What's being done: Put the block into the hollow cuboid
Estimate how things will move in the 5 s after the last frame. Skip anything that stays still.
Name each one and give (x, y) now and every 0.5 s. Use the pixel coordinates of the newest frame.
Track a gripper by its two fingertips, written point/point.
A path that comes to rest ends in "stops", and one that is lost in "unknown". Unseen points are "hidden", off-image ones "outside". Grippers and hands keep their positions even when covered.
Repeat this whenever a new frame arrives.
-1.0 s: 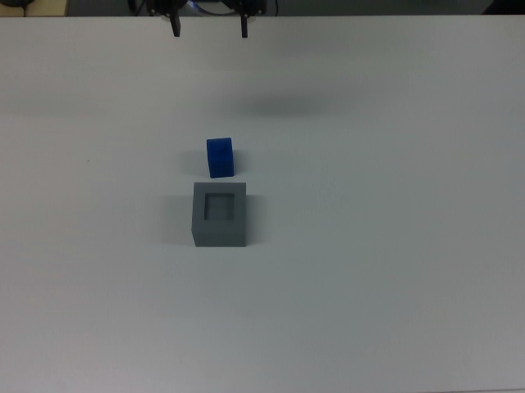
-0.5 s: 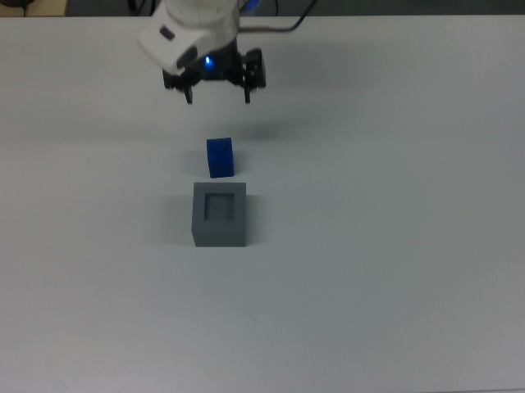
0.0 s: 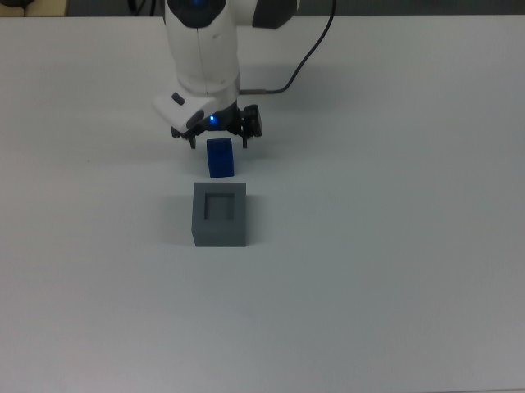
blue block: (220, 158) (222, 157) (221, 162) (215, 174) (215, 190) (215, 196) (213, 195) (212, 193) (214, 192) (214, 192) (214, 199)
gripper: (198, 145)/(245, 145) (207, 156)/(244, 152) (210, 141)/(236, 138) (197, 154)/(227, 153) (200, 190)/(229, 190) (202, 191)/(231, 192) (201, 192)/(229, 192) (199, 186)/(228, 187) (200, 187)/(228, 187) (200, 187)/(229, 186) (200, 195)/(229, 194)

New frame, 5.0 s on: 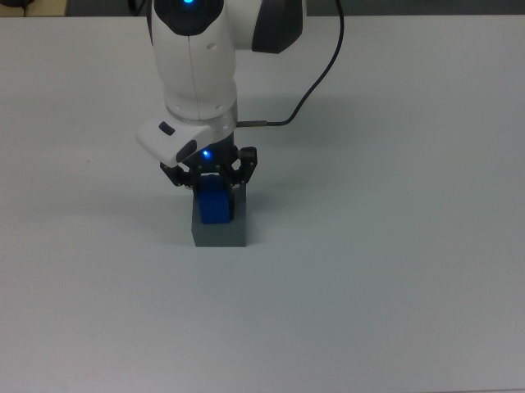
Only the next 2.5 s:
gripper: (200, 195)/(229, 194) (201, 195)/(230, 194) (204, 193)/(232, 194) (193, 175)/(241, 177) (176, 103)/(236, 106) (170, 61)/(233, 64)

